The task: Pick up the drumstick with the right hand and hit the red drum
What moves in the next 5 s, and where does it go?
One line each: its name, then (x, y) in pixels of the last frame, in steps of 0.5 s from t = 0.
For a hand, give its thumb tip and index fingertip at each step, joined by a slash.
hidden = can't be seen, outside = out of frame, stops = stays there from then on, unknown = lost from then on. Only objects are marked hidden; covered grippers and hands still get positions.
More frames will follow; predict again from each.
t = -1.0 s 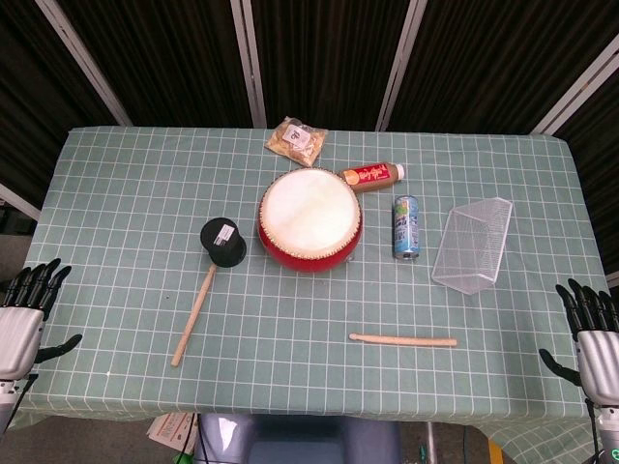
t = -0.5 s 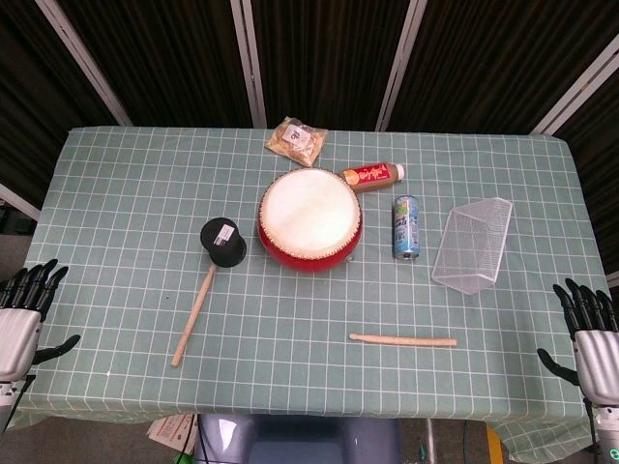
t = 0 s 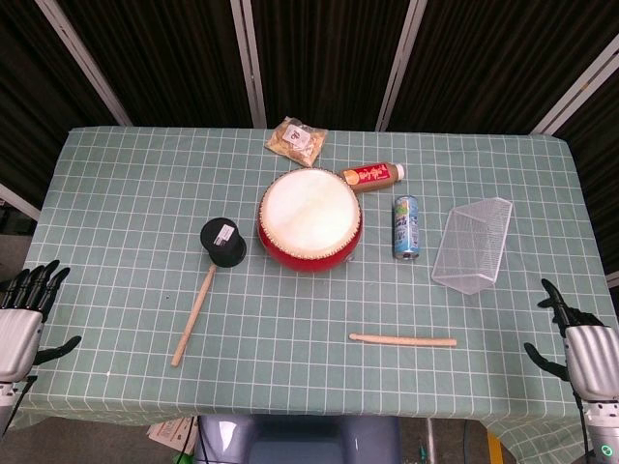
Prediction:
wooden drumstick: (403, 340) (403, 340) (403, 340) (403, 340) (403, 340) (404, 340) (400, 340) (399, 314) (416, 273) (407, 242) (395, 226)
right robot hand: (526, 344)/(543, 280) (459, 344)/(454, 311) (435, 340)/(431, 315) (425, 344)/(423, 325) (424, 347)/(422, 332) (424, 345)/(423, 335) (422, 342)/(422, 333) (424, 319)/(424, 310) (443, 281)/(443, 270) (434, 253)/(435, 243) (420, 237)/(422, 228)

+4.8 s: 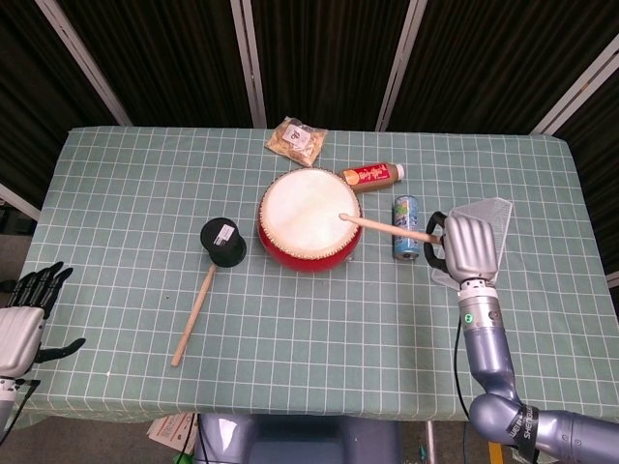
wooden drumstick: (401, 232) (385, 217) (369, 207) (358, 212) (354, 213) (363, 193) (367, 207) (366, 221) (389, 257) (412, 298) (413, 309)
right robot hand: (427, 243)/(428, 233) (410, 229)/(413, 220) (395, 218)/(397, 208) (380, 218)/(382, 206) (381, 218)/(379, 201) (387, 206)/(389, 194) (387, 215)/(389, 201) (392, 225)/(392, 211) (418, 261)/(418, 249) (439, 302)/(439, 291) (439, 316)/(439, 304)

